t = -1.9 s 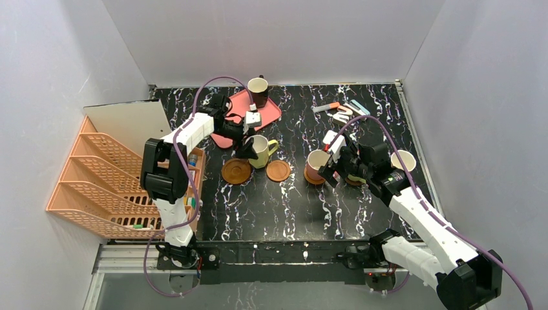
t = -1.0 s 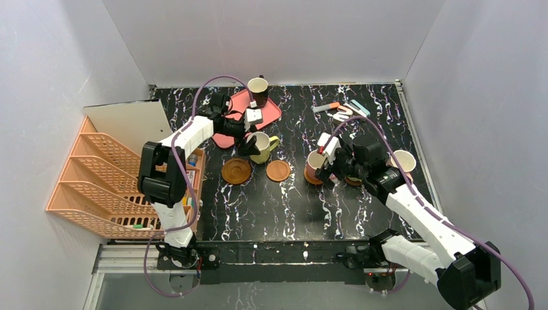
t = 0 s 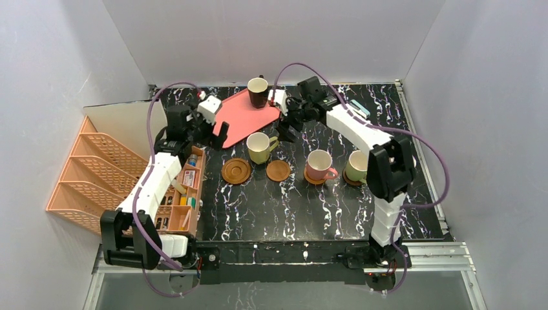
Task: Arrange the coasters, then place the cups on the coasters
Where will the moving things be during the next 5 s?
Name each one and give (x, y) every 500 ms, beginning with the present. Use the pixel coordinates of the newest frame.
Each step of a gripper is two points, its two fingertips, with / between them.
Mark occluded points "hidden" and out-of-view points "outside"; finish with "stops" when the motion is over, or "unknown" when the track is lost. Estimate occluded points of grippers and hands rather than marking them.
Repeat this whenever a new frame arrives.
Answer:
yellow-green mug: (261, 149) (261, 149) (261, 149) (260, 148) (260, 147) (266, 137) (278, 129) (282, 143) (280, 154) (279, 155) (279, 159)
robot's left gripper: (207, 124)/(228, 137) (205, 139)/(227, 149) stops
robot's right gripper: (277, 140)/(282, 120) (272, 150)/(274, 135) (270, 149)/(272, 139) (270, 150)/(271, 143) (269, 148)/(270, 145) (276, 145)/(277, 142) (288, 135)/(290, 131) (293, 149)/(294, 146) (290, 158)/(292, 156) (289, 160)/(290, 157) (289, 163)/(291, 161)

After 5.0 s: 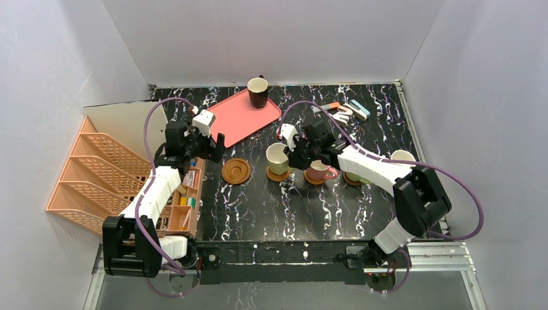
robot's left gripper: (204, 139)/(226, 148) (204, 139)/(226, 148) (204, 139)/(226, 148) (204, 139)/(226, 148) (204, 139)/(226, 148) (204, 139)/(226, 149) (206, 113)/(228, 120) (231, 83)/(252, 86) (238, 78)/(259, 82) (240, 83)/(257, 87) (247, 85)/(249, 85)
robot's right gripper: (289, 164)/(291, 161) (289, 165)/(290, 163) (289, 165)/(290, 163) (289, 166)/(290, 163) (287, 167)/(290, 161) (284, 172)/(292, 151) (287, 164)/(296, 142) (297, 154)/(308, 133) stops

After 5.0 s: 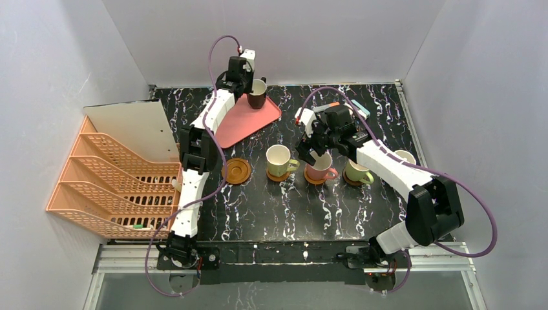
black mug with cream interior: (257, 93) (250, 106) (242, 108) (239, 109) (239, 109) (239, 109) (239, 109) (239, 109) (239, 109) (235, 119) (234, 162)
robot's left gripper: (247, 85)/(248, 86) (242, 96)/(243, 97) (221, 93)/(239, 97) (227, 84)/(247, 89) (232, 94)/(252, 101) (230, 98)/(250, 105) (230, 99)/(249, 107) (230, 101)/(248, 109) (232, 100)/(247, 108) (223, 107)/(238, 120) (229, 158)/(237, 177)

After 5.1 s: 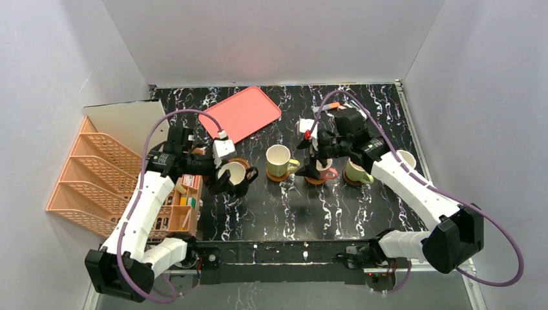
black mug with cream interior: (235, 178) (233, 199) (234, 211) (235, 210) (234, 210) (233, 210) (232, 211) (232, 210) (232, 201) (234, 175) (234, 153)
robot's left gripper: (230, 166)/(236, 186) (231, 192)/(232, 213) (232, 199)/(232, 221) (233, 194)/(233, 221) (222, 173)/(231, 201) (189, 162)/(214, 176) (179, 159)/(206, 169) (176, 159)/(204, 168) stops
robot's right gripper: (294, 173)/(296, 148) (280, 194)/(277, 169) (278, 197)/(274, 173) (274, 206)/(269, 182) (252, 207)/(250, 183) (247, 219)/(245, 195) (246, 220)/(245, 201) (245, 212)/(245, 209) (246, 206)/(246, 203) (248, 176)/(249, 172) (245, 161)/(246, 158)

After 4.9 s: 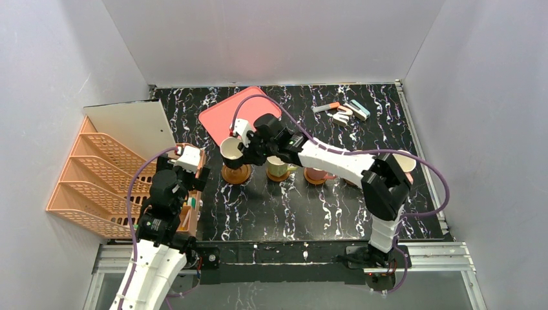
robot's left gripper: (172, 159)/(201, 167) (172, 159)/(201, 167) (172, 159)/(201, 167) (172, 159)/(201, 167) (172, 159)/(201, 167) (172, 159)/(200, 167) (172, 159)/(200, 167) (172, 159)/(200, 167) (172, 159)/(200, 167) (182, 155)/(208, 167) (185, 155)/(212, 169)
robot's right gripper: (244, 159)/(246, 156) (244, 161)/(245, 158) (245, 163)/(247, 160) (245, 163)/(247, 161) (244, 163)/(246, 160) (244, 164)/(246, 161) (244, 165)/(246, 162) (241, 165)/(245, 156) (238, 170)/(247, 151) (255, 155)/(266, 130) (325, 168)/(347, 145)

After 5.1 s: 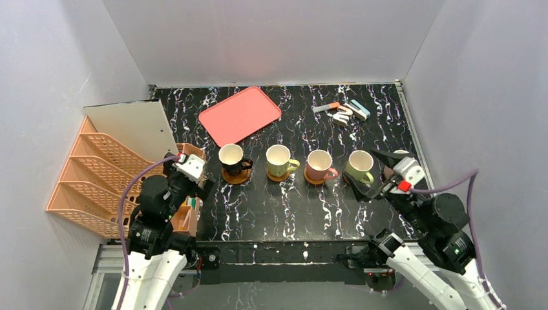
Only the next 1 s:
robot's left gripper: (187, 158)/(213, 174) (193, 167)/(216, 187) (200, 172)/(220, 194)
robot's right gripper: (343, 169)/(368, 148) (353, 181)/(379, 162) (351, 185)/(375, 166)

